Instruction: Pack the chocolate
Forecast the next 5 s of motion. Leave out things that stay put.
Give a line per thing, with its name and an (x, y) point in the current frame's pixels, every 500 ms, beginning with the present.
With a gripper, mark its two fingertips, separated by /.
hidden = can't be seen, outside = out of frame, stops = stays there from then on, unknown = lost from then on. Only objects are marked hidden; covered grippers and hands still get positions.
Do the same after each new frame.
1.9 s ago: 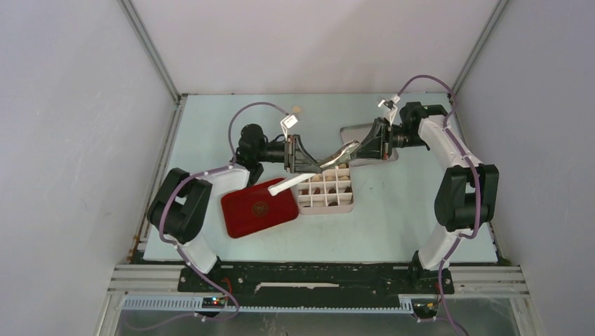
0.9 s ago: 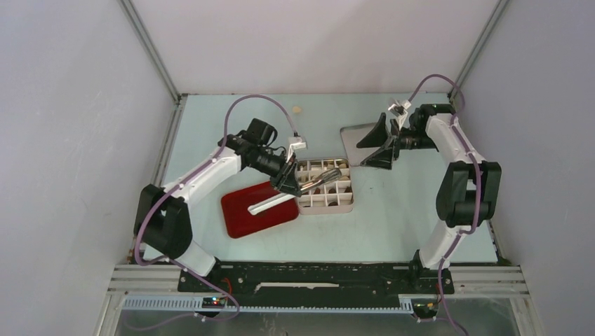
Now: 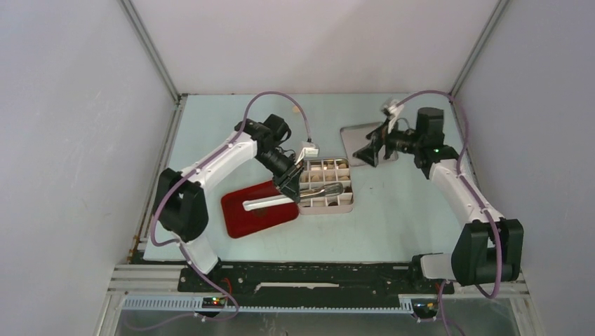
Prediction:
metal tongs with white handle: (295, 197) (294, 198) (292, 195) (298, 182) (301, 176) (302, 178) (302, 180) (300, 178) (301, 178) (319, 192) (323, 204)
robot's left gripper: (299, 199)/(300, 201) (296, 200)/(297, 202) (296, 197)/(296, 199) (293, 182)/(300, 202) (307, 172)/(311, 192) (306, 181)/(308, 191) (301, 181)/(302, 187) (297, 180)/(298, 184) (298, 179)/(299, 183) (295, 163)/(303, 185) (304, 172)/(313, 188)
robot's right gripper: (352, 154)/(364, 137) (334, 193)/(334, 169) (331, 196)/(330, 192) (339, 183)/(339, 183) (341, 178)/(341, 178) (344, 176)/(344, 176) (352, 175)/(350, 167) (349, 181)/(343, 164) (332, 190)/(331, 181) (336, 181)/(336, 181) (341, 175)/(341, 175)

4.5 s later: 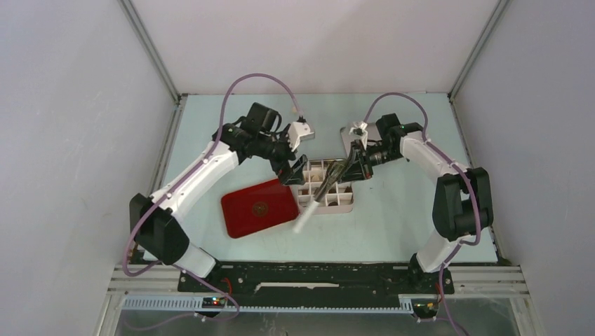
metal tongs with white handle: (322, 194) (323, 205) (324, 216) (324, 221) (324, 221) (320, 222) (306, 228) (300, 216) (304, 208) (315, 197) (321, 189)
robot's left gripper: (296, 161)/(305, 182) (305, 173)/(314, 188) (304, 172)/(314, 183) (287, 166)/(305, 172) (303, 198)/(316, 201) (311, 213)/(313, 213) (308, 214)/(308, 214) (307, 198)/(307, 198) (311, 194)/(311, 194) (302, 158)/(318, 168) (310, 154)/(318, 163)
robot's right gripper: (337, 181)/(336, 180) (342, 175)/(342, 175) (368, 165)/(366, 151) (416, 120)/(418, 114) (426, 93)/(443, 97) (387, 120)/(409, 114) (363, 160)/(375, 144) (338, 210)/(336, 191) (329, 204)/(328, 194) (338, 190)/(338, 190) (350, 181)/(350, 181)

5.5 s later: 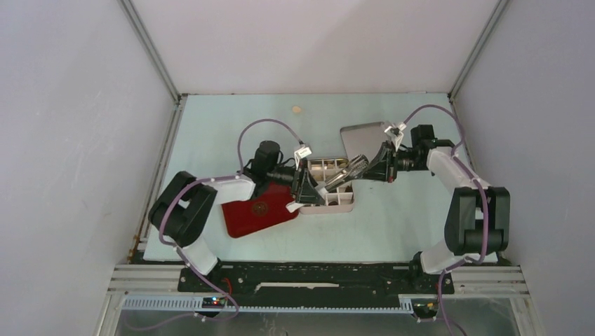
metal tongs with white handle: (329, 184) (333, 187) (334, 190) (329, 189) (308, 178) (276, 138) (277, 131) (278, 131) (280, 128) stops
robot's left gripper: (322, 191)/(325, 201) (333, 195)/(332, 196) (335, 194)/(334, 197) (334, 200)/(334, 203) (306, 182)/(307, 186) (275, 144)/(279, 146) (272, 135)/(279, 137) (272, 137)/(280, 139) (274, 133)/(283, 135) (278, 130)/(285, 131) (278, 132)/(284, 133)
robot's right gripper: (358, 175)/(358, 175) (364, 178)/(364, 178) (364, 177)/(364, 177) (364, 180)/(364, 180) (380, 176)/(380, 167) (381, 175)/(382, 166) stops

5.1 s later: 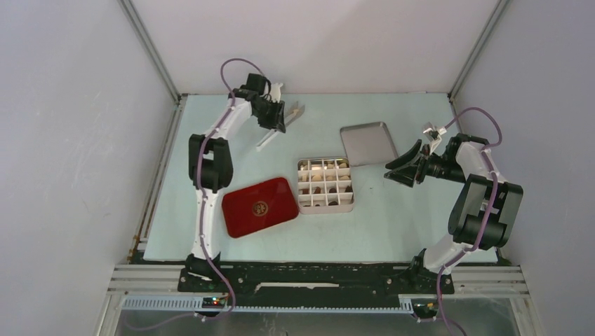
metal tongs with white handle: (282, 126) (289, 144) (299, 192) (304, 200) (309, 198) (309, 194) (293, 180) (236, 152) (232, 159) stops
round white chocolate: (295, 110) (317, 127) (335, 183) (341, 196) (344, 199) stops
robot's left gripper: (279, 130)/(284, 131) (287, 147)/(291, 150) (294, 196)/(297, 201) (302, 204)/(304, 209) (305, 203)/(307, 207) (309, 197)/(311, 203) (293, 177)/(295, 180) (231, 158)/(238, 159) (220, 161)/(235, 164) (211, 145)/(234, 151) (220, 151)/(242, 153)
robot's right gripper: (385, 173)/(386, 165) (387, 172)/(388, 165) (389, 171)/(391, 164) (393, 170)/(395, 163) (393, 170)/(395, 163) (393, 170)/(395, 163) (393, 170)/(395, 163) (393, 170)/(395, 164) (385, 152)/(385, 150) (379, 149)/(384, 141) (375, 164)/(374, 156)

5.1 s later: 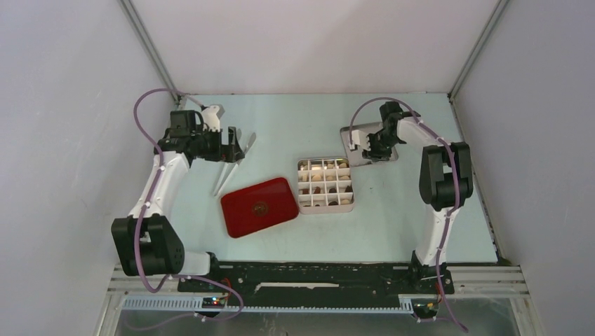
pink tin lid with rabbit picture and silver underside: (369, 144) (371, 145) (373, 146) (373, 152) (369, 162) (368, 175) (363, 179) (323, 168) (285, 149) (275, 141) (279, 141)
robot's left gripper: (221, 153)/(243, 155) (223, 154)/(244, 156) (232, 155)/(250, 158) (282, 148)/(292, 167) (343, 154)/(340, 171) (347, 168)/(345, 174) (339, 169)/(339, 174) (307, 139)/(308, 140) (293, 137)/(296, 136) (256, 127)/(277, 127) (254, 119)/(272, 116)
robot's right gripper: (374, 161)/(373, 154) (373, 169)/(372, 163) (372, 167)/(372, 166) (375, 167)/(375, 167) (366, 173)/(366, 173) (362, 183)/(362, 183) (373, 171)/(373, 160) (381, 163)/(381, 150) (372, 158)/(370, 155) (367, 143)/(384, 138) (359, 137)/(377, 137)

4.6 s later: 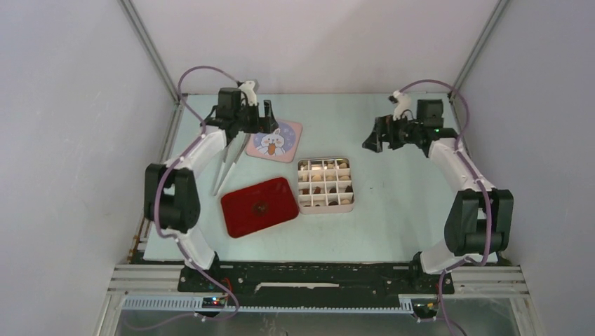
metal tongs with white handle: (232, 162) (235, 163) (238, 164) (241, 165) stops
pink tin lid with rabbit picture and silver underside: (274, 140) (280, 141) (286, 142) (292, 144) (298, 143) (299, 143) (299, 134) (301, 131) (308, 136) (341, 156) (392, 175)
robot's left gripper: (255, 124)/(276, 125) (253, 120)/(272, 117) (256, 135)/(273, 129) (268, 143)/(283, 137) (277, 146)/(289, 139) (277, 144)/(290, 139) (278, 128)/(291, 124) (278, 128)/(291, 124) (280, 133)/(294, 130) (304, 160)/(318, 157) (303, 168)/(317, 167)
robot's right gripper: (364, 145)/(382, 139) (358, 138)/(375, 138) (335, 130)/(350, 131) (307, 135)/(324, 135) (307, 138)/(323, 140) (309, 139)/(323, 142) (310, 139)/(323, 142) (312, 134)/(326, 137) (316, 135)/(330, 137) (328, 157)/(344, 156) (343, 162)/(358, 163)

